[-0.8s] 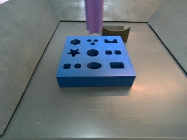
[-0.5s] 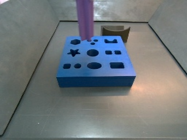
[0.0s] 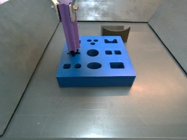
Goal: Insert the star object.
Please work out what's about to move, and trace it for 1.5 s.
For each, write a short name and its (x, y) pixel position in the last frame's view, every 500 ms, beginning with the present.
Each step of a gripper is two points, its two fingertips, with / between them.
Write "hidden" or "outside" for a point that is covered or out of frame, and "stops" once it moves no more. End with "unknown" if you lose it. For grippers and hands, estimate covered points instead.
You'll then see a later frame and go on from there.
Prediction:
purple star peg: (70, 27) (72, 30) (71, 31) (70, 34)
robot gripper: (60, 20)/(73, 21) (61, 23)/(74, 25) (61, 23)/(72, 27) (61, 26)/(70, 30)

